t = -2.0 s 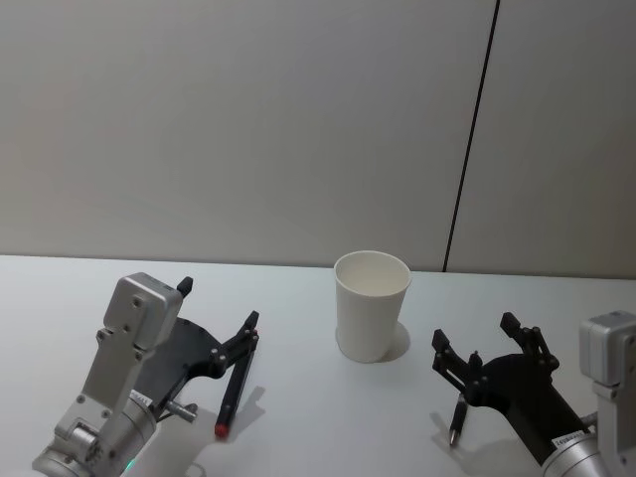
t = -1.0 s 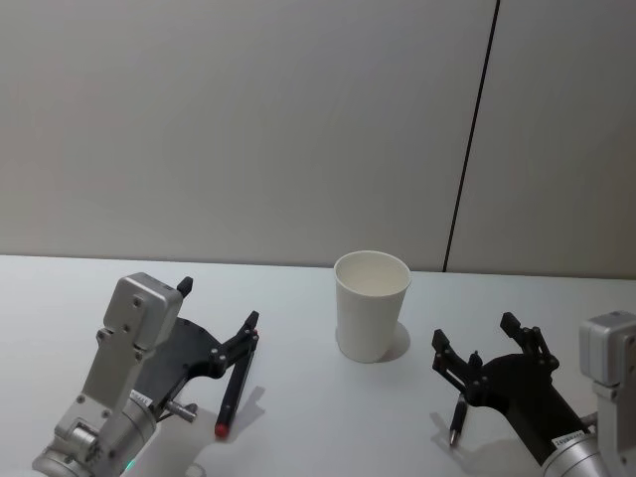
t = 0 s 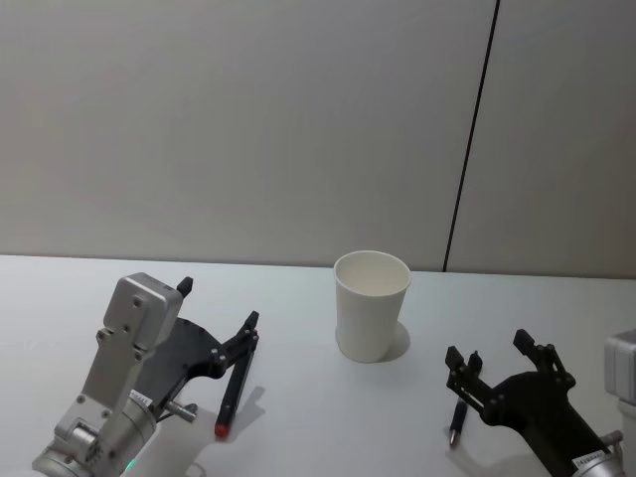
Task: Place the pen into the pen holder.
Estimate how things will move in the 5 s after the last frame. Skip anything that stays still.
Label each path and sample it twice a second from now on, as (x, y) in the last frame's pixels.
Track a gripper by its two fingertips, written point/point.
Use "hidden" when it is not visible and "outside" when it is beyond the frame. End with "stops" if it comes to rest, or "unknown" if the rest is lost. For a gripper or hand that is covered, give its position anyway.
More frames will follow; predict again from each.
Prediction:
right gripper: (452, 349)/(520, 332) (446, 358)/(515, 345) (440, 368)/(510, 358) (433, 376)/(503, 370) (426, 374)/(495, 373) (425, 370)/(493, 374) (429, 361)/(498, 369) (432, 359)/(502, 367) (429, 363)/(500, 368) (429, 368)/(499, 375) (430, 373)/(499, 380)

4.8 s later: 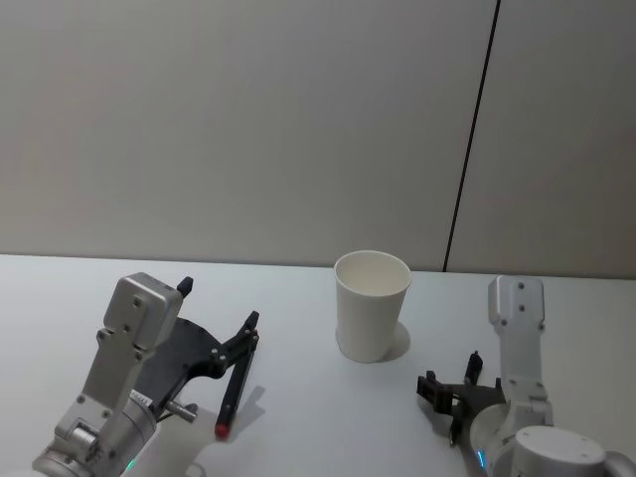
black ballpoint pen: (464, 398) (464, 398) (464, 398) (465, 393) (466, 384) (467, 376) (481, 325) (493, 271) (479, 219) (443, 191) (412, 179)
right gripper: (430, 373)/(499, 380) (430, 374)/(499, 381) (442, 374)/(488, 378) (450, 371)/(481, 374) (455, 365)/(478, 367) (460, 359)/(475, 361) (476, 307)/(490, 309) (488, 252)/(502, 253) (474, 203)/(490, 203) (438, 178)/(454, 175) (406, 168)/(422, 163)

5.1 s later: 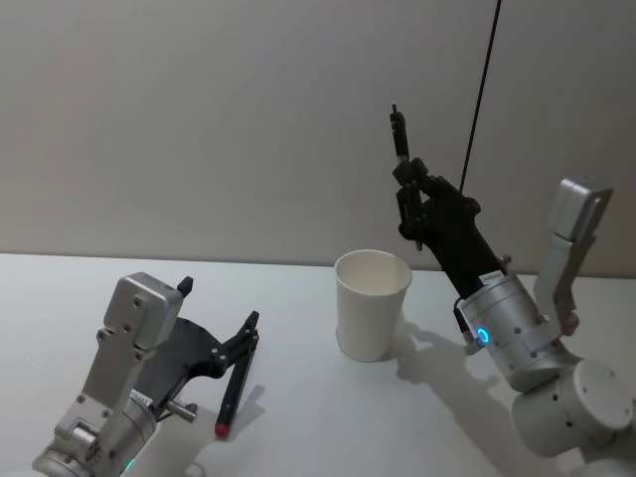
black ballpoint pen: (406, 177) (383, 190) (375, 202) (367, 214) (360, 226) (364, 268) (366, 285) stops
right gripper: (400, 166)/(416, 161) (377, 178)/(393, 173) (369, 189)/(384, 185) (361, 200)/(375, 197) (353, 212)/(367, 209) (339, 215)/(376, 206) (341, 212)/(393, 201) (361, 216)/(418, 207) (386, 227)/(443, 221) (408, 261)/(469, 252) (428, 300)/(492, 287)

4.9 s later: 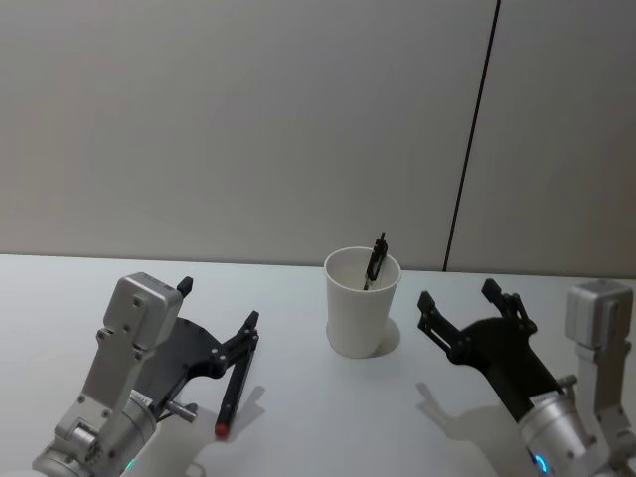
left gripper: (189, 279)/(255, 313) (189, 279)/(255, 313) (189, 279)/(255, 313) (190, 300)/(253, 332) (196, 325)/(258, 355) (201, 350)/(262, 379) (204, 368)/(264, 395) (204, 374)/(262, 399) (207, 377)/(258, 398) (217, 382)/(245, 393) (223, 385)/(238, 392)
right gripper: (425, 293)/(489, 281) (437, 329)/(505, 312) stops

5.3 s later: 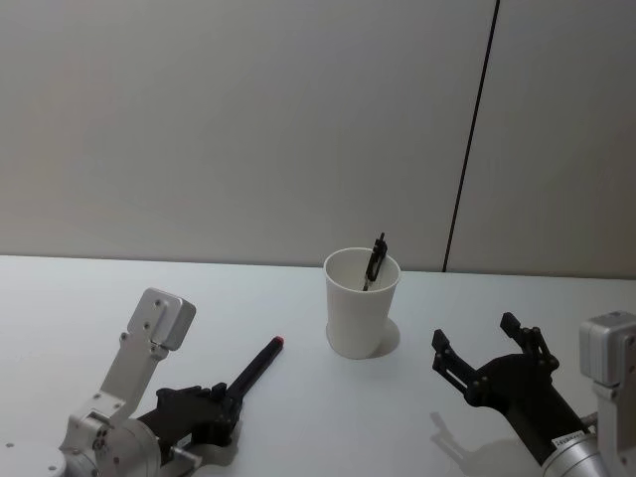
black marker with red ends: (242, 383) (240, 348) (256, 304) (272, 260) (306, 239) (368, 252) (393, 272) (403, 285) (414, 291) (426, 297) (431, 298)
left gripper: (223, 385)/(237, 393) (219, 356)/(235, 364) (231, 317)/(249, 328) (244, 279)/(263, 293) (274, 260)/(293, 278) (332, 273)/(349, 293) (355, 288)/(370, 310) (364, 297)/(377, 320) (375, 303)/(388, 326) (385, 309)/(398, 331) (389, 310)/(402, 333)

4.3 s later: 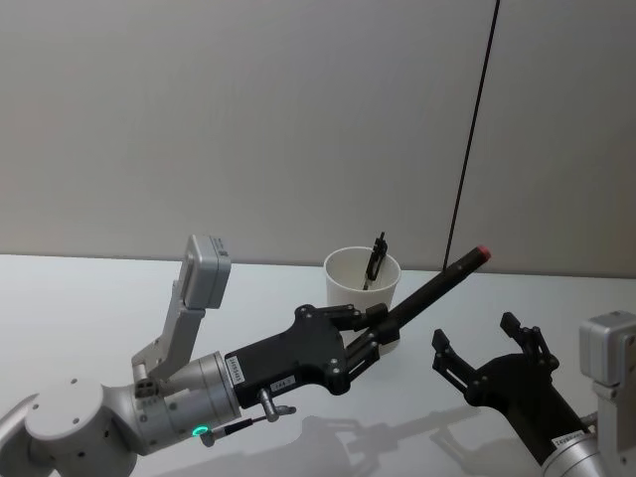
right gripper: (438, 332)/(507, 315) (446, 333)/(513, 315) (454, 334)/(518, 316) (463, 328)/(521, 314) (472, 317)/(522, 311) (481, 307)/(523, 307) (465, 297)/(509, 305) (444, 285)/(491, 299) (438, 270)/(483, 291) (434, 262)/(476, 286) (432, 258)/(469, 280)

